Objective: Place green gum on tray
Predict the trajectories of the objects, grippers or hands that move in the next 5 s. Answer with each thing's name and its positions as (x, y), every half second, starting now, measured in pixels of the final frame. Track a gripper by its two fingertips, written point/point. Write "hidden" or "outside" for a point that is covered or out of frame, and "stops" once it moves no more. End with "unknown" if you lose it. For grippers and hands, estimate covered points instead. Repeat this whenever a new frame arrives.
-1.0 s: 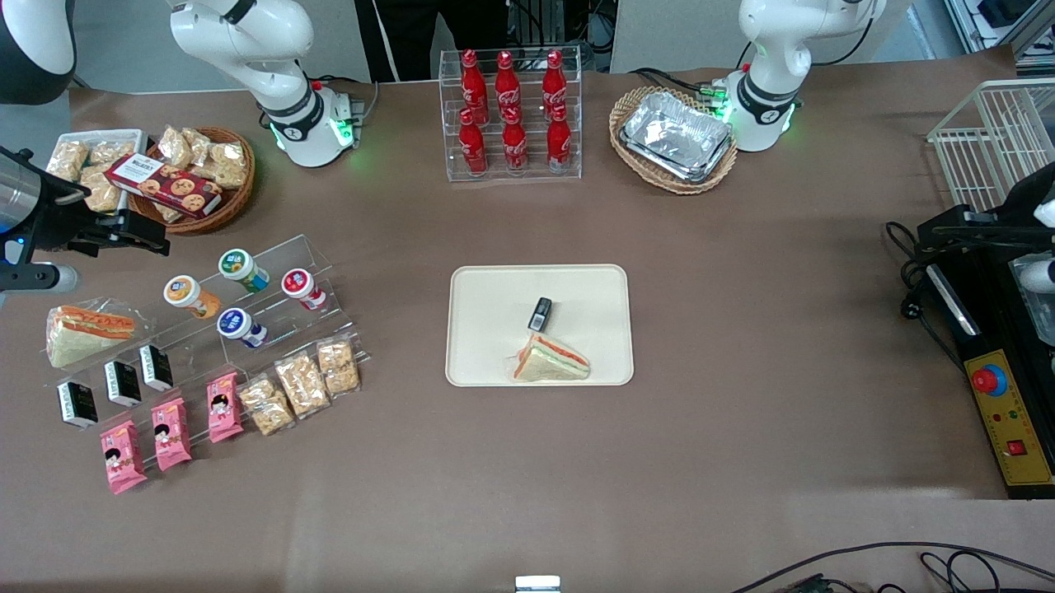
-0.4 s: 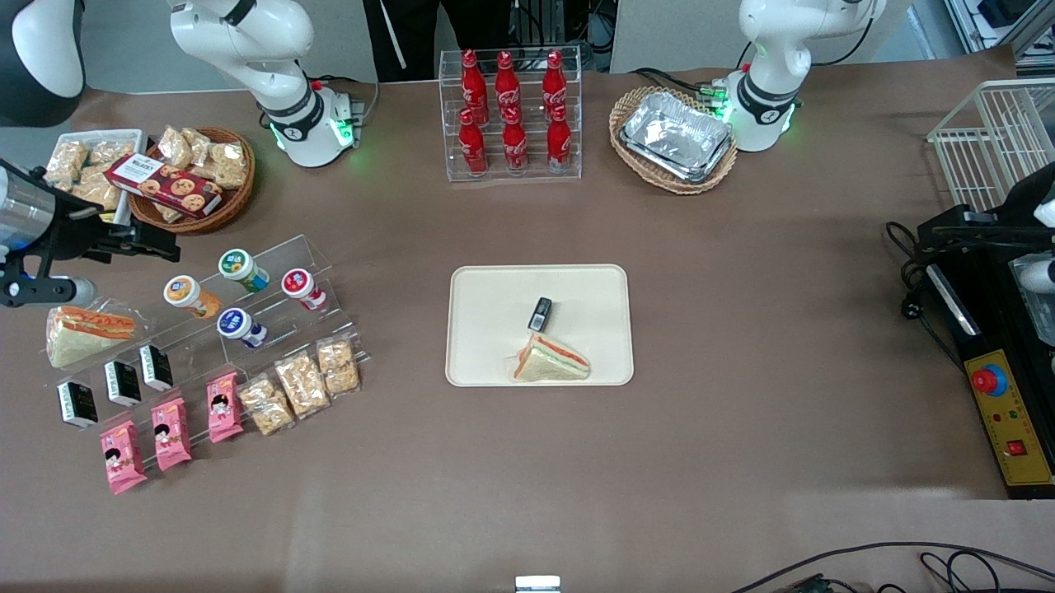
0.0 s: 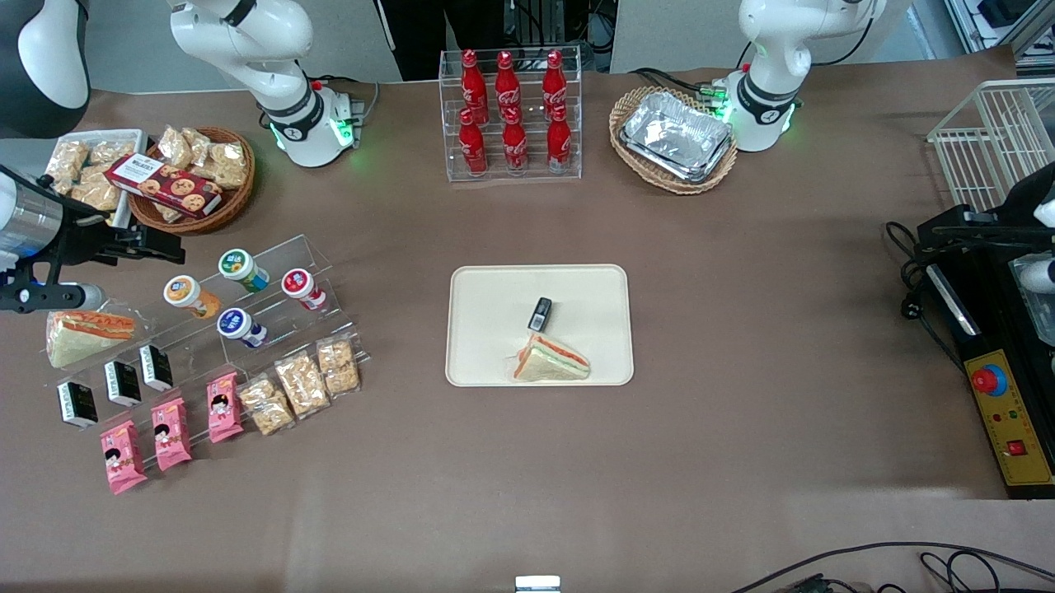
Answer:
green-lidded gum bottle: (242, 269) (242, 269) (242, 269) (242, 269) (242, 269) (242, 269) (242, 269) (241, 269) (214, 264) (252, 244) hidden
gripper: (121, 259)/(182, 257) (132, 249)/(192, 248) (177, 242)/(230, 241) (206, 258)/(254, 255) (216, 270)/(262, 267) (221, 276)/(258, 272) (223, 273)/(262, 269) (230, 272)/(258, 268) (199, 265)/(229, 260) (225, 240)/(256, 235) (371, 222)/(403, 221)

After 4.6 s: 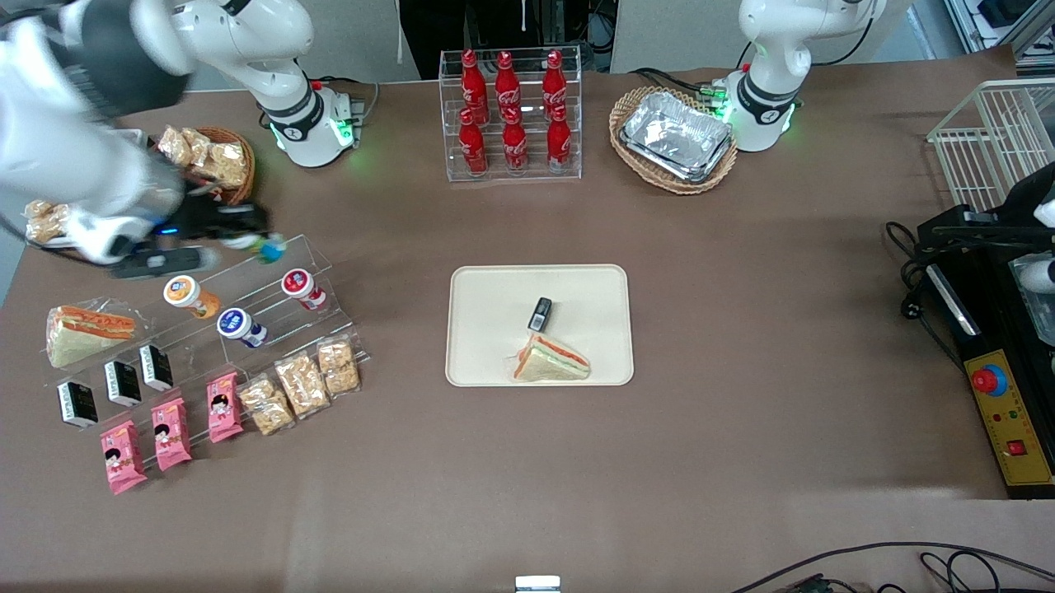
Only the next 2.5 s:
green-lidded gum bottle: (257, 242) hidden hidden hidden hidden (485, 298)
gripper: (240, 237)/(271, 232) (383, 225)/(415, 224) (470, 255)/(498, 255) (473, 278)/(498, 279) (473, 282)/(501, 283) (451, 289)/(494, 293)

